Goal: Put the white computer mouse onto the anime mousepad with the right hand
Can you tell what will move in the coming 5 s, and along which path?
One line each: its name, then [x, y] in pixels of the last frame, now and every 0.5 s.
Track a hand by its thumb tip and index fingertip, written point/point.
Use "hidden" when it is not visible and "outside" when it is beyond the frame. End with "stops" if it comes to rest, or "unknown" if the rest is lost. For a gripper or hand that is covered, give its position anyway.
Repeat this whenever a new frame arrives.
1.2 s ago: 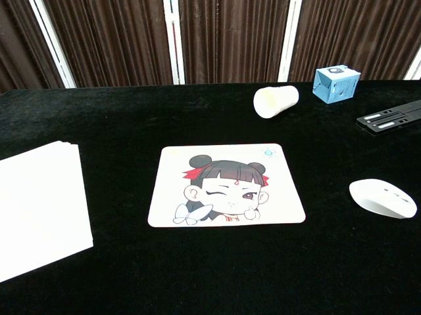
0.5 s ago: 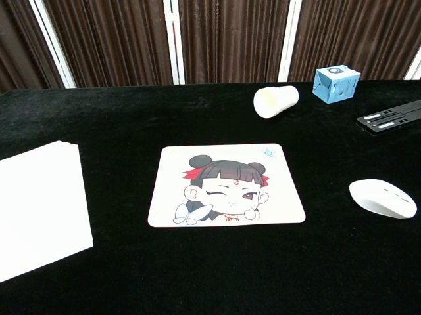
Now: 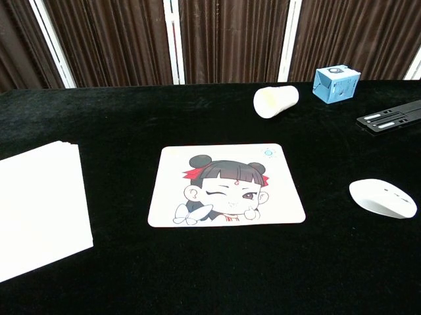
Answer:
white computer mouse: [382, 198] [382, 198] [382, 198] [382, 198] [381, 197] [374, 188] [334, 156] [294, 139] [255, 152] [222, 179] [217, 184]
five-fingered robot hand: outside outside [408, 197]/[392, 146] [389, 210]/[377, 159] [384, 214]/[376, 168] [378, 209]/[372, 169] [338, 173]/[328, 137] [304, 152]/[284, 125] [269, 162]/[241, 142] [240, 186]/[205, 170] [235, 189]/[200, 177]

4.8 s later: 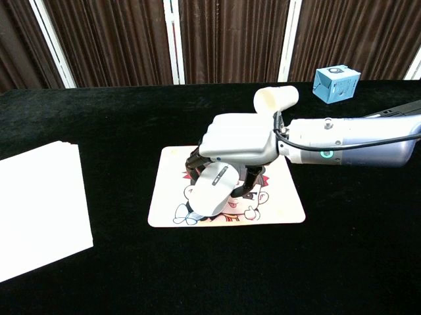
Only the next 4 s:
white computer mouse: [214, 189] [221, 177] [223, 180] [220, 181] stops
five-fingered robot hand: [232, 195]/[197, 181] [238, 180]/[204, 171] [241, 181]/[205, 174] [238, 180]/[203, 174] [241, 174]/[202, 167] [253, 163]/[203, 149] [291, 127]/[249, 98] [346, 136]/[318, 75] outside

